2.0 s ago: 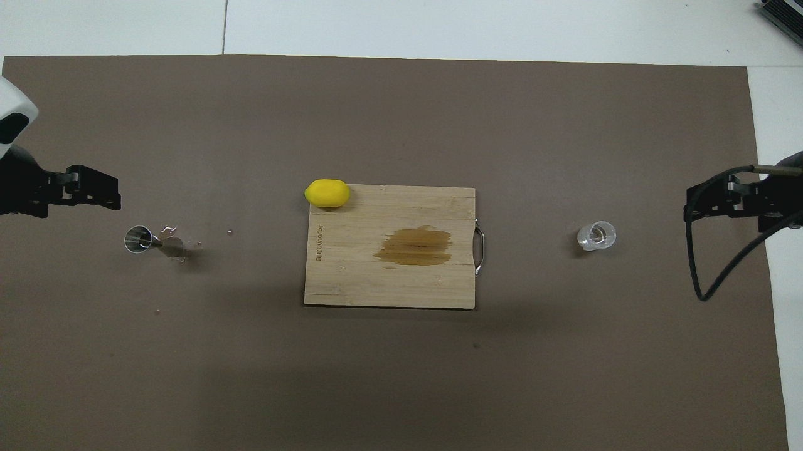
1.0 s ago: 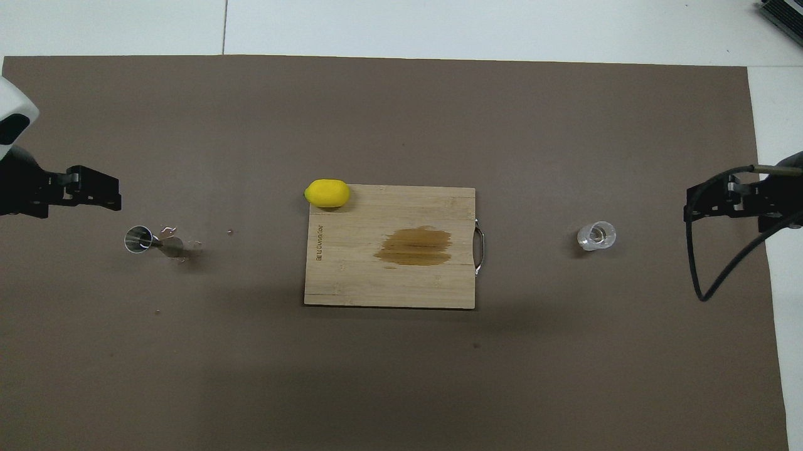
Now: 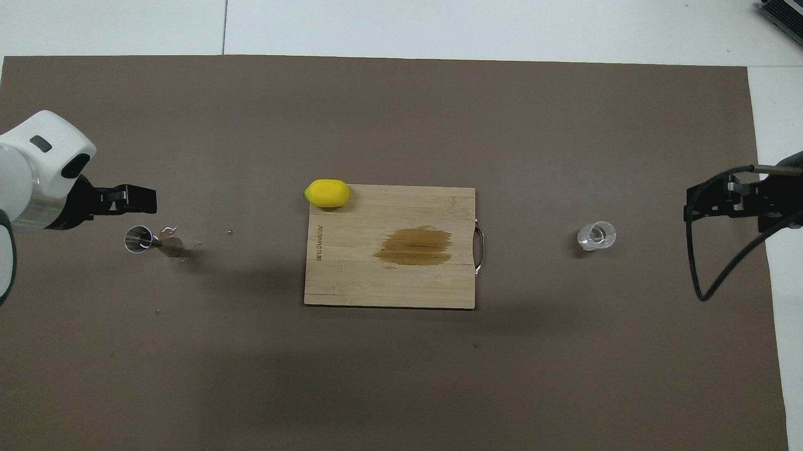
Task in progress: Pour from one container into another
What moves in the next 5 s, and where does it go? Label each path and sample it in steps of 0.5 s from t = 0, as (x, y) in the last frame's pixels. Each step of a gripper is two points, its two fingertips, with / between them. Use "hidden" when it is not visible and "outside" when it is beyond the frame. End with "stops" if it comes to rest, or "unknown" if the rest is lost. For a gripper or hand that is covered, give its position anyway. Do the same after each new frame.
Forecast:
robot's left gripper: (141, 198)/(83, 206) (126, 208)/(67, 205) (117, 200)/(55, 195) (143, 192)/(87, 189) (144, 175)/(106, 170) (124, 176)/(99, 164) (87, 215)/(80, 188) (107, 220)/(109, 170) (83, 223)/(83, 168) (102, 221)/(98, 165) (129, 234)/(127, 184)

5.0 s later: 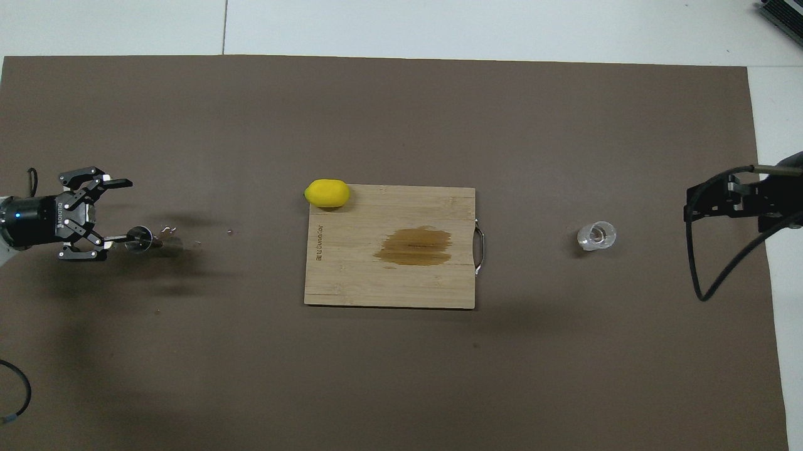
metal jigger: (154, 242) (153, 243) (151, 245) (153, 244) (154, 243) (154, 243) (154, 243) (154, 243) (154, 243) (157, 240) (186, 232)
robot's left gripper: (129, 234)/(127, 184) (138, 247)/(136, 197) (133, 255)/(132, 206) (136, 253)/(134, 204) (127, 242)/(126, 195) (126, 256)/(129, 209) (131, 259)/(133, 213) (135, 260)/(137, 215) (140, 253)/(141, 220) (143, 249)/(144, 223) (180, 237)/(182, 211)

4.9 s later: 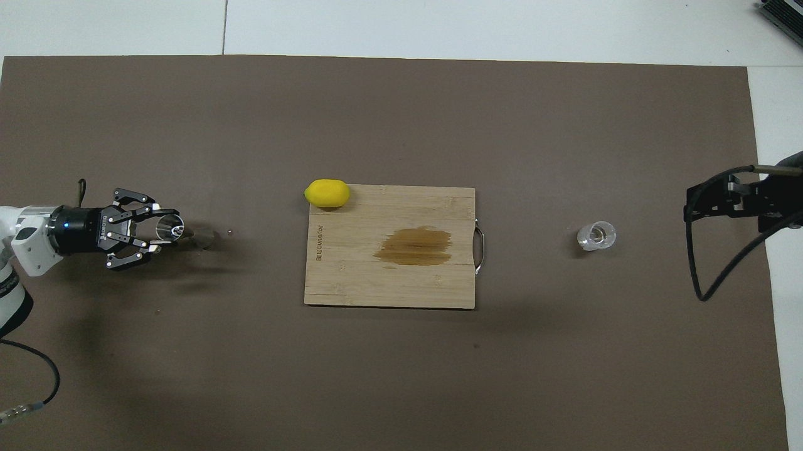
metal jigger: (183, 233) (206, 223) (252, 222) (341, 234) (383, 240) (399, 253) (402, 257) (401, 257) stops
robot's left gripper: (173, 240)/(175, 214) (204, 230)/(210, 201) (276, 234)/(282, 202) (341, 245)/(343, 213) (390, 251)/(387, 220) (406, 263)/(401, 234) (410, 266)/(403, 239) (408, 266)/(401, 240) (407, 266)/(400, 240) (396, 274)/(382, 227) (355, 263)/(344, 216)
robot's right gripper: (759, 224)/(688, 214) (759, 224)/(688, 214) (759, 224)/(688, 214) (759, 224)/(688, 214) (759, 224)/(688, 214) (759, 224)/(688, 214) (759, 224)/(688, 214) (759, 224)/(688, 214) (759, 224)/(688, 214) (778, 225)/(708, 213) (761, 227)/(708, 199)

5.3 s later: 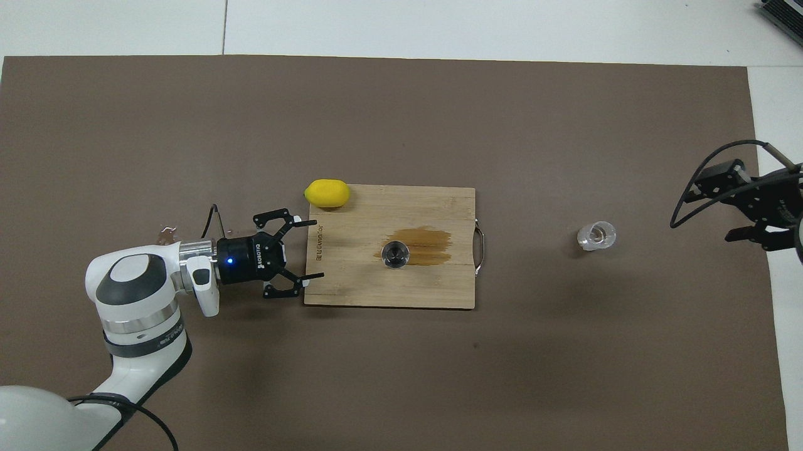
robot's left gripper: (322, 269)/(315, 221) (255, 299)/(261, 252) (130, 313)/(149, 266) outside/(28, 262) outside outside/(51, 245) (61, 293)/(121, 230) (126, 286)/(152, 218) (142, 310)/(118, 255) (152, 305)/(98, 282) (143, 287)/(85, 276)
robot's right gripper: (730, 233)/(690, 198) (690, 223)/(664, 186) (673, 218)/(653, 180) (654, 222)/(646, 179) (621, 238)/(616, 196) (601, 249)/(596, 207) (586, 251)/(582, 209) (586, 251)/(581, 209) (585, 251)/(581, 210) (579, 246)/(576, 221) (581, 238)/(578, 214)

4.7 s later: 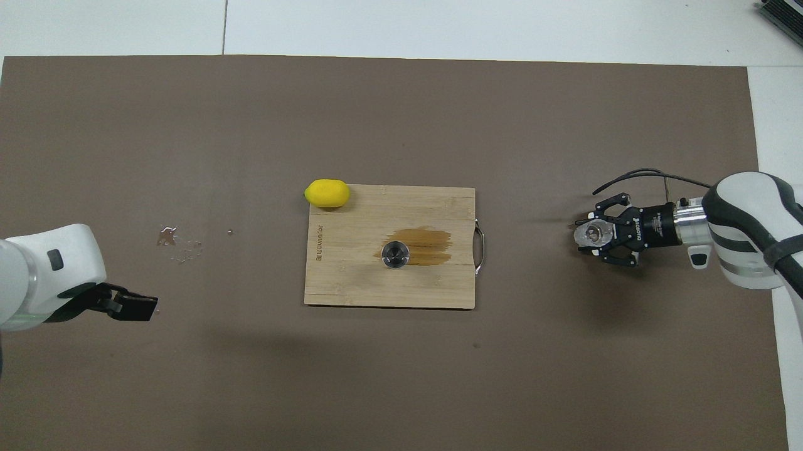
small clear glass: (593, 234) (575, 217) (517, 205) (478, 210) (449, 223) (443, 224) (426, 237) (418, 243) (412, 248) stops
robot's left gripper: (145, 297)/(89, 282) (142, 279)/(83, 268) (136, 248)/(80, 243) (111, 235)/(52, 241) (124, 221)/(64, 224) (140, 213)/(83, 215) (139, 218)/(82, 220) (141, 227)/(82, 228) stops
robot's right gripper: (579, 246)/(576, 223) (560, 231)/(557, 207) (494, 219)/(494, 194) (459, 231)/(458, 205) (444, 239)/(442, 213) (442, 239)/(441, 213) (430, 249)/(428, 222) (424, 254)/(421, 229) (424, 256)/(418, 230) stops

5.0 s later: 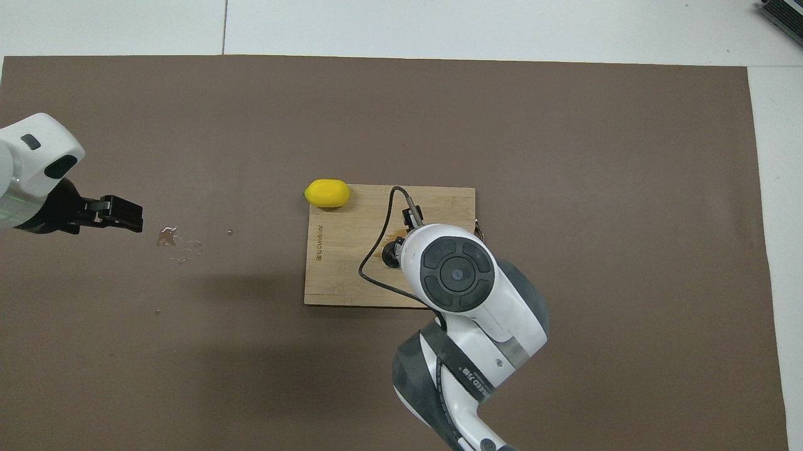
small clear glass: (408, 252) (407, 252) (410, 246) (420, 236) (459, 218) (530, 210) (584, 218) (591, 221) stops
robot's left gripper: (136, 224)/(77, 226) (133, 223)/(73, 225) (133, 223)/(73, 225) (133, 223)/(73, 225) (136, 223)/(75, 225) (142, 209)/(82, 227) (199, 187)/(152, 226) (293, 204)/(260, 252) (239, 212)/(193, 249) (156, 227)/(94, 247) (111, 234)/(46, 238)
robot's right gripper: (423, 258)/(415, 233) (424, 256)/(415, 231) (425, 250)/(417, 226) (427, 246)/(424, 220) (447, 232)/(447, 206) (515, 223)/(514, 198) (571, 231)/(569, 208) (575, 232)/(574, 209) (583, 242)/(582, 200) (600, 243)/(600, 199) (625, 253)/(606, 211)

